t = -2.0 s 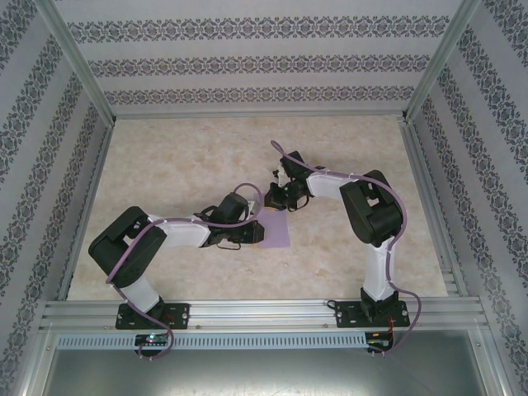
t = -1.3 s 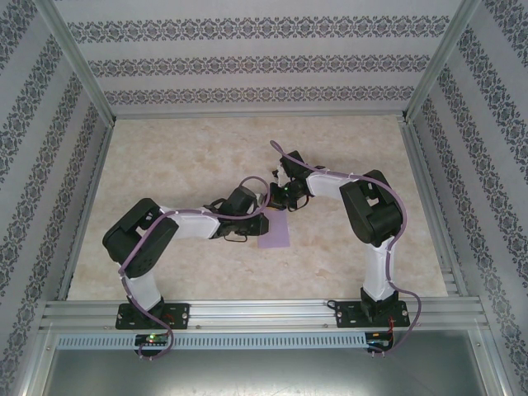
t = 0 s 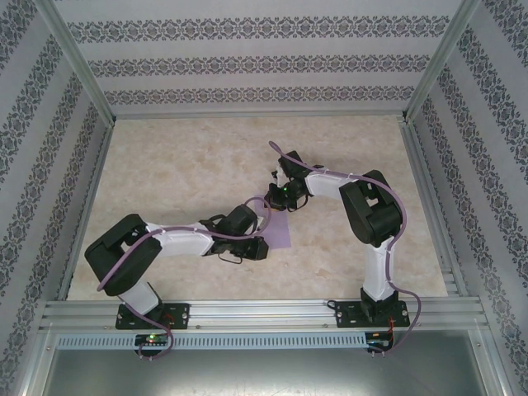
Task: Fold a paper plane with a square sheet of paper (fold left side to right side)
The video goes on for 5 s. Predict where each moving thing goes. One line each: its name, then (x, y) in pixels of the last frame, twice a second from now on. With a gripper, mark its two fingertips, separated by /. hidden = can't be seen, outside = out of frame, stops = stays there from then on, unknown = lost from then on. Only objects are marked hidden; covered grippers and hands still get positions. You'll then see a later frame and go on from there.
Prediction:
robot's left gripper: (263, 254)/(267, 254) (263, 236)/(267, 236) (257, 209)/(260, 209) (259, 211)/(261, 211) (258, 213)/(260, 213) (258, 211)/(260, 211) (260, 222)/(262, 221) (257, 227)/(259, 227) stops
robot's right gripper: (266, 208)/(266, 208) (264, 204)/(268, 205) (283, 197)/(292, 199) (290, 217)/(300, 219) (286, 223)/(295, 226) (286, 224)/(295, 227) (286, 224)/(296, 227) (286, 228)/(296, 231) (282, 236)/(291, 239) (281, 238)/(291, 241) (277, 236)/(286, 240)

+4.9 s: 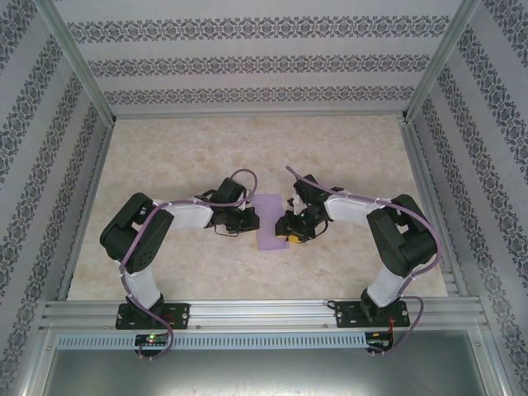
robot's left gripper: (257, 228)/(259, 227) (255, 224)/(261, 224) (241, 211)/(253, 212) (252, 231)/(265, 238) (276, 237)/(295, 251) (274, 235)/(292, 249) (276, 236)/(283, 242) (278, 238)/(281, 240) (279, 238)/(280, 239) (276, 237)/(277, 237) (269, 229)/(269, 229)
robot's right gripper: (277, 237)/(286, 240) (275, 228)/(284, 233) (271, 223)/(279, 228) (268, 212)/(276, 217) (267, 209)/(274, 214) (266, 208)/(274, 214) (266, 208)/(274, 214) (267, 208)/(275, 214) (267, 208)/(276, 214) (283, 179)/(293, 186) (300, 208)/(304, 210)

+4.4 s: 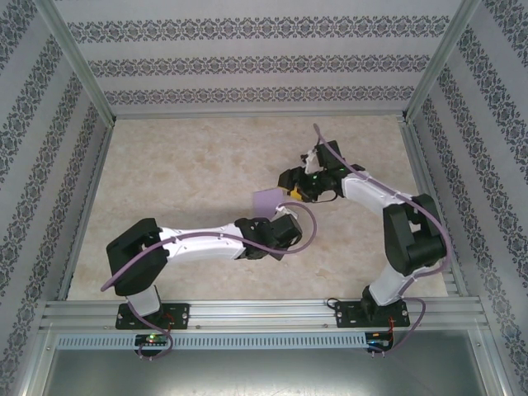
robot's left gripper: (277, 238)/(278, 238) (271, 230)/(272, 231) (262, 229)/(262, 229) (257, 226)/(258, 226) (256, 230)/(257, 230) (257, 227)/(258, 227) stops
robot's right gripper: (278, 186)/(288, 194) (299, 196)/(306, 201) (286, 235)/(286, 235) (286, 243)/(286, 243) stops

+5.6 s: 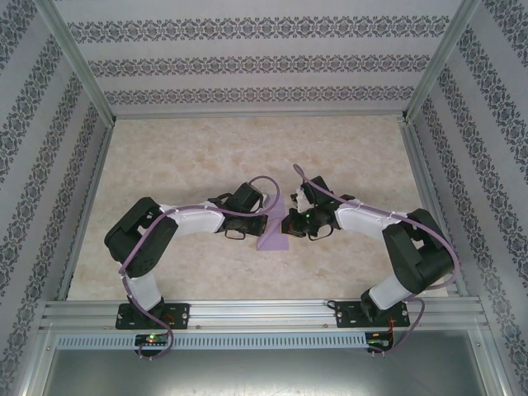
robot's left gripper: (262, 227)/(263, 227) (262, 226)/(263, 226) (262, 226)/(262, 226) (262, 226)/(262, 226) (262, 226)/(262, 226) (262, 226)/(262, 226) (262, 226)/(262, 227) (257, 224)/(263, 226) (262, 230)/(267, 232) (270, 241)/(275, 242) (268, 242)/(273, 243)
robot's right gripper: (282, 232)/(282, 232) (277, 227)/(277, 227) (282, 238)/(282, 238) (278, 230)/(278, 230) (271, 222)/(271, 222) (272, 223)/(272, 223) (275, 226)/(275, 226) stops

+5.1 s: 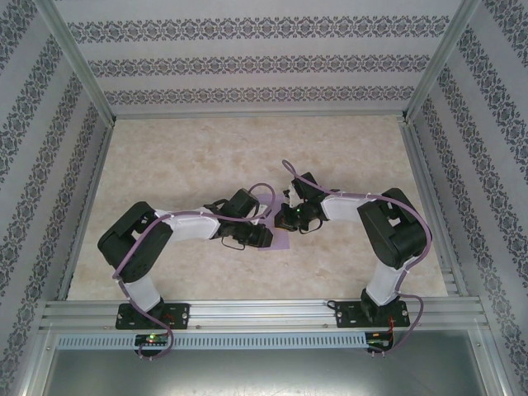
robot's right gripper: (276, 227)/(276, 227) (276, 227)/(276, 227) (276, 227)/(276, 227) (275, 222)/(275, 222) (269, 238)/(269, 238) (270, 238)/(270, 238) (280, 231)/(280, 231) (292, 222)/(292, 222) (276, 232)/(276, 232) (277, 229)/(277, 229) (282, 221)/(282, 221)

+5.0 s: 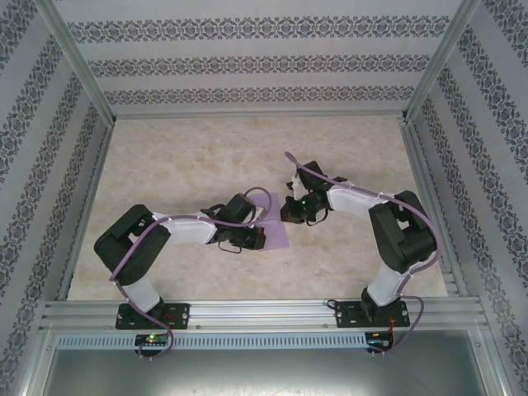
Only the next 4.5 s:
robot's left gripper: (263, 245)/(264, 245) (263, 245)/(264, 245) (263, 244)/(264, 244) (263, 244)/(263, 244) (262, 245)/(263, 245) (262, 244)/(263, 244) (265, 247)/(265, 247) (262, 249)/(263, 249) (261, 248)/(262, 248) (252, 247)/(252, 247)
robot's right gripper: (282, 221)/(282, 221) (272, 224)/(272, 224) (279, 225)/(279, 225) (293, 219)/(293, 219) (276, 226)/(276, 226) (278, 231)/(278, 231) stops

